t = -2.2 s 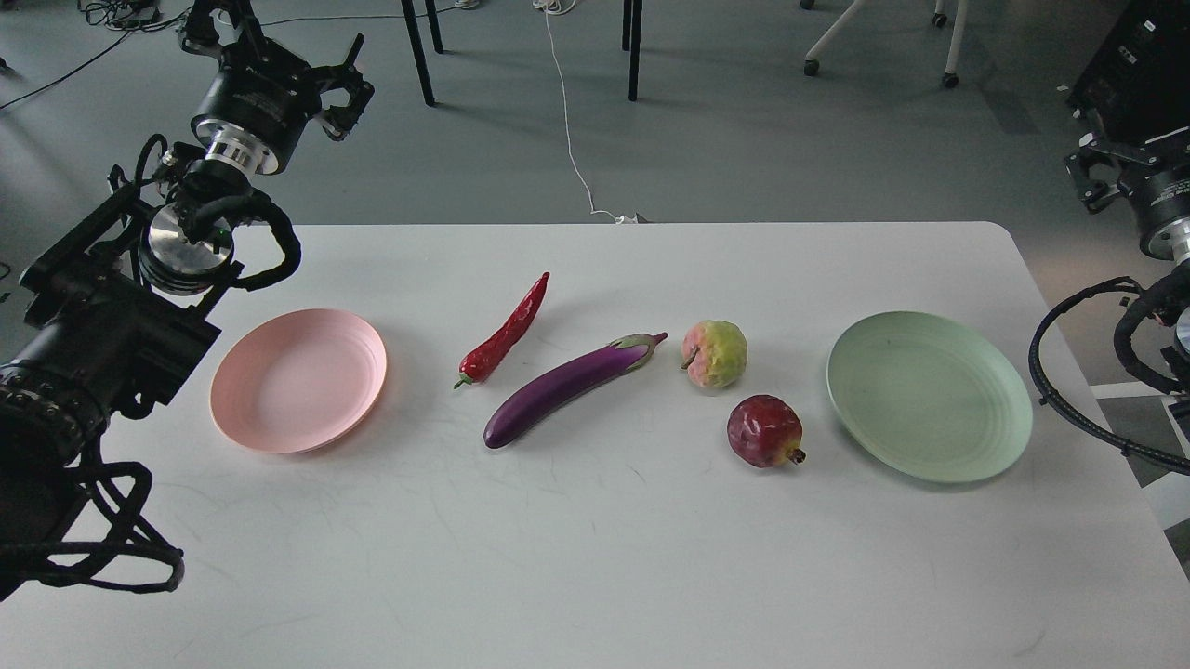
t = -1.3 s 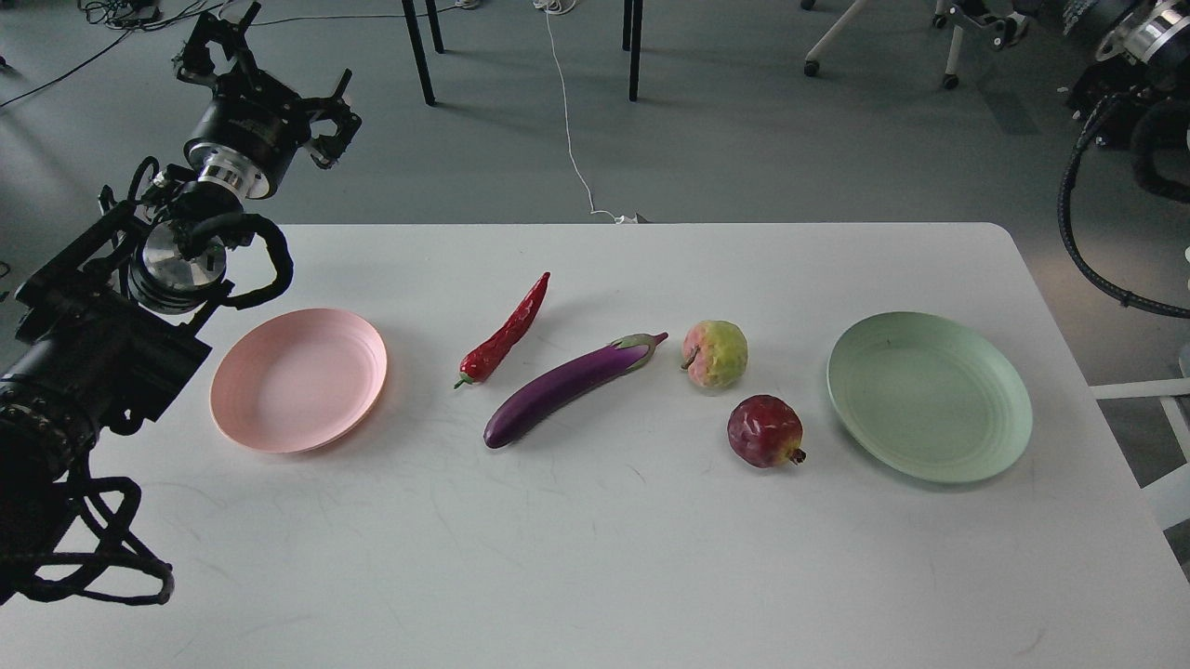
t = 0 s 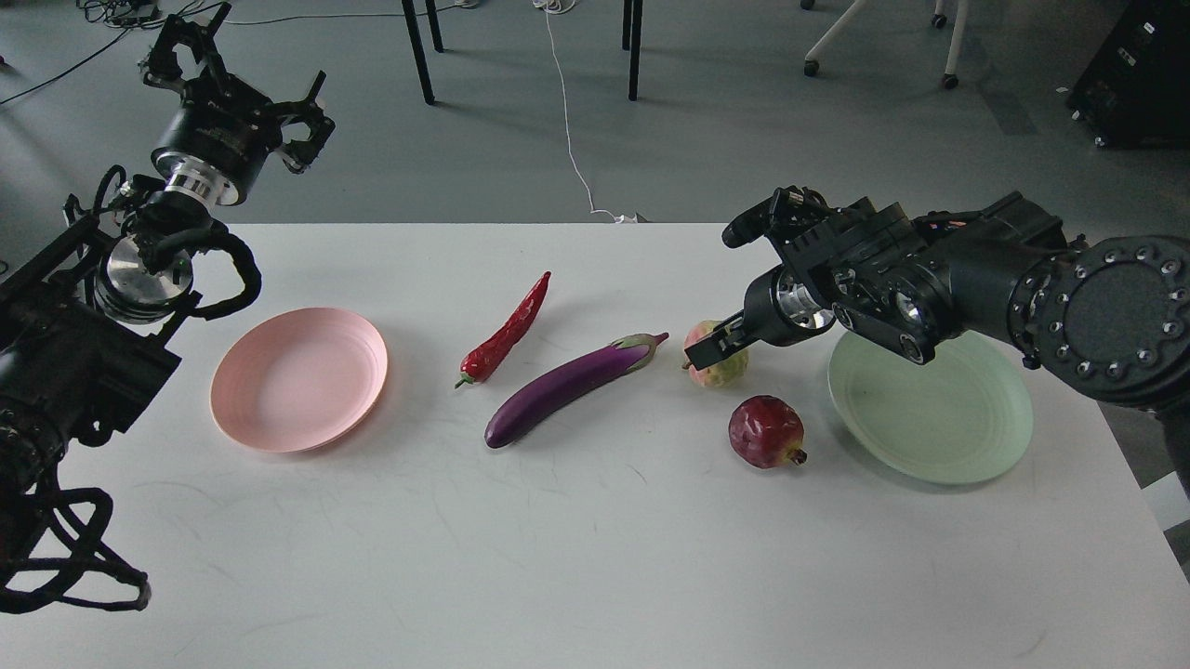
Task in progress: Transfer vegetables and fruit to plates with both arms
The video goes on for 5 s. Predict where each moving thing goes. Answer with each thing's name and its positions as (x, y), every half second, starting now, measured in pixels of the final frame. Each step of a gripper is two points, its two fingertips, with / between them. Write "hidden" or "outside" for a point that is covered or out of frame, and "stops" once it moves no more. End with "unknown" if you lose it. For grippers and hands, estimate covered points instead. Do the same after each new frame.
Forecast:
green-pink peach: (714, 353) (772, 323) (871, 321) (976, 368) stops
dark red pomegranate: (764, 431) (764, 431) (764, 431) (764, 431) (764, 431) (768, 429) (788, 394) (847, 341) (900, 370) (880, 376) (869, 379)
robot's left gripper: (231, 5)/(321, 65) (230, 2)/(320, 63) (221, 3)/(311, 64) (225, 6)/(316, 67) (223, 9)/(313, 70) (180, 10)/(273, 70) (139, 18)/(235, 77) (143, 20)/(238, 79) (155, 18)/(249, 77) outside/(272, 67) (416, 27)/(427, 111)
robot's right gripper: (702, 357)/(752, 324) (708, 337)/(736, 322) (904, 350)/(939, 335) (955, 381)/(1016, 361) (829, 340)/(885, 309) (738, 413)/(787, 380) (766, 438)/(788, 419) (873, 349)/(903, 329) (897, 391)/(953, 361) (886, 241)/(941, 244) outside/(991, 65)

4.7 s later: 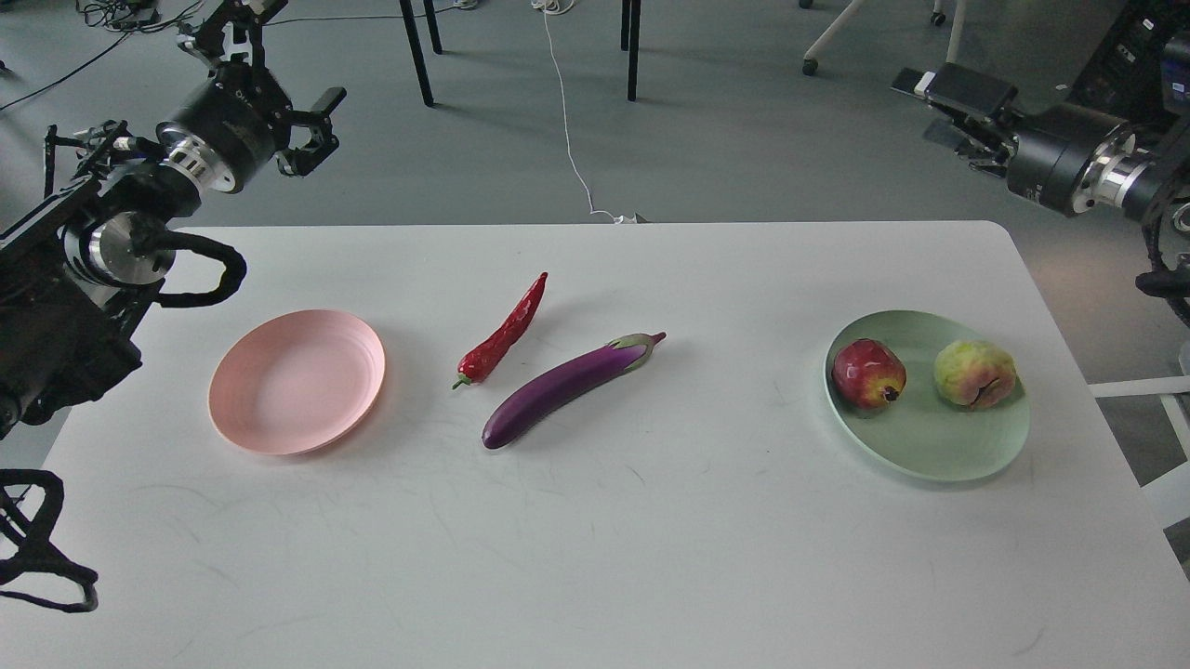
purple eggplant: (567, 385) (567, 385) (565, 383) (556, 375) (555, 377) (549, 355) (423, 311) (311, 366) (294, 377) stops
robot's left gripper: (296, 2)/(351, 87) (557, 120)/(523, 166) (631, 382)/(581, 341) (587, 432)/(556, 389) (567, 417)/(549, 395) (554, 384)/(542, 374) (441, 338)/(427, 327) (315, 399)/(266, 372) (371, 315)/(321, 286) (519, 341)/(482, 318) (509, 375)/(482, 356)
robot's right gripper: (907, 75)/(933, 125) outside/(1054, 78) outside/(1148, 171) outside/(1137, 214) outside/(1144, 214) outside/(1147, 202) outside/(1162, 196) outside/(1148, 186) outside/(1155, 181) outside/(1174, 185) outside/(1171, 187)

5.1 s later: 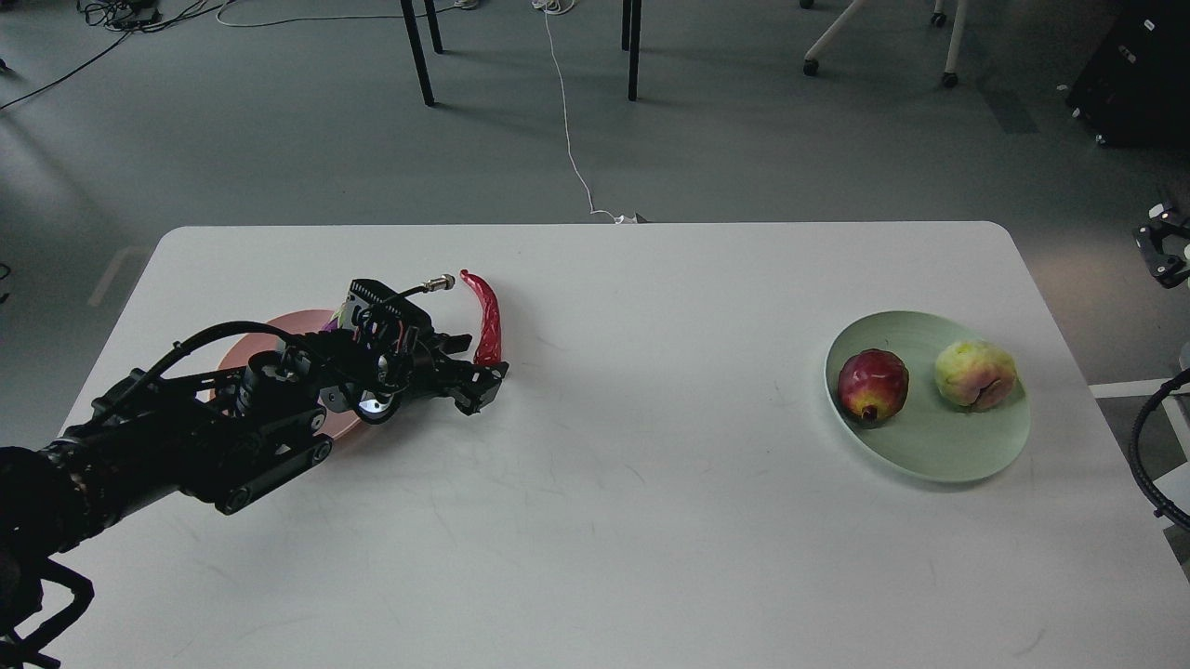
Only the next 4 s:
red chili pepper: (487, 338) (483, 323) (305, 314) (265, 337) (310, 364) (336, 383) stops
robot's left gripper: (505, 372)/(485, 358) (495, 360)/(483, 353) (299, 344)/(286, 333) (262, 396)/(244, 383) (324, 427)/(293, 402) (326, 434)/(288, 403) (330, 239)/(276, 238) outside/(308, 72) (258, 41)/(333, 108)
robot's right gripper: outside/(1173, 187) outside/(1172, 182) outside outside outside outside outside outside (1152, 120)/(1051, 165)

